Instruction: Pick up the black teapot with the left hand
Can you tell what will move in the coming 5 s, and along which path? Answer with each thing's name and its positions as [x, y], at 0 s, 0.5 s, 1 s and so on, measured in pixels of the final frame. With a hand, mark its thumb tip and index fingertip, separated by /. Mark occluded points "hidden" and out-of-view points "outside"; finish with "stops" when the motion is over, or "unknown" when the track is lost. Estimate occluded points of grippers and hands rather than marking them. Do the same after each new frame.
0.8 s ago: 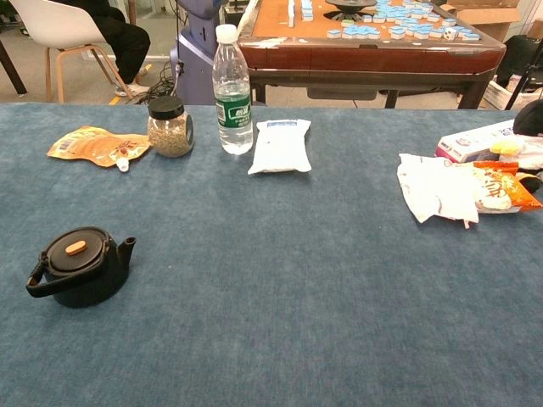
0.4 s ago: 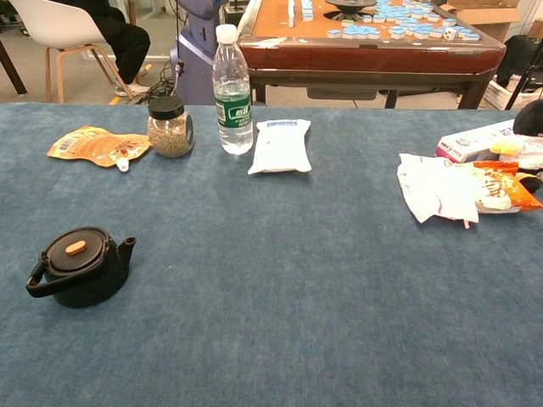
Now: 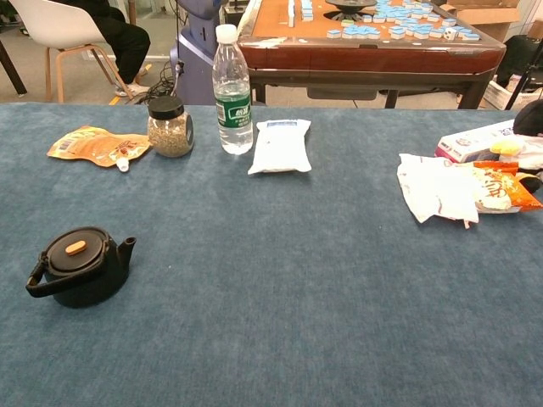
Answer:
black teapot: [85, 268] [85, 268] [85, 268] [85, 268] [84, 255] [90, 231] [96, 214] [98, 207] stops
left robot hand: outside [0, 259]/[68, 159] [32, 276]/[103, 173] [66, 292]/[141, 190] [60, 277]/[129, 185] [54, 245]/[112, 160] [45, 225]/[95, 146] [32, 227]/[75, 163] [39, 244]/[76, 194] [48, 252]/[80, 207] [52, 257]/[78, 215]

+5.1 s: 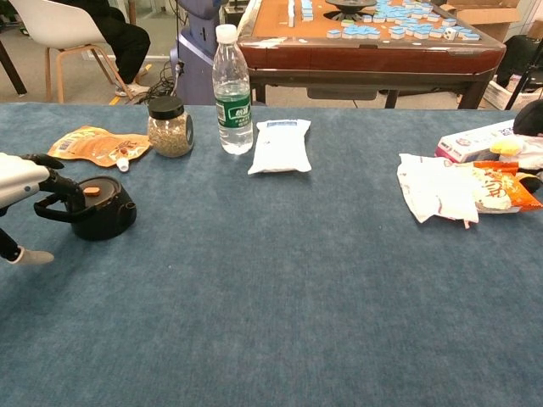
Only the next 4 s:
black teapot: [97, 209] [95, 209] [94, 213] [93, 216] [92, 220] [89, 229] [48, 229] [36, 211] [36, 206]
left robot hand: [53, 258]/[78, 216] [57, 270]/[73, 230] [60, 269]/[68, 238] [64, 271]/[60, 247] [82, 271]/[48, 248] [107, 222]/[53, 214] [76, 175]/[19, 180] [50, 165]/[5, 169] [48, 169]/[3, 168]

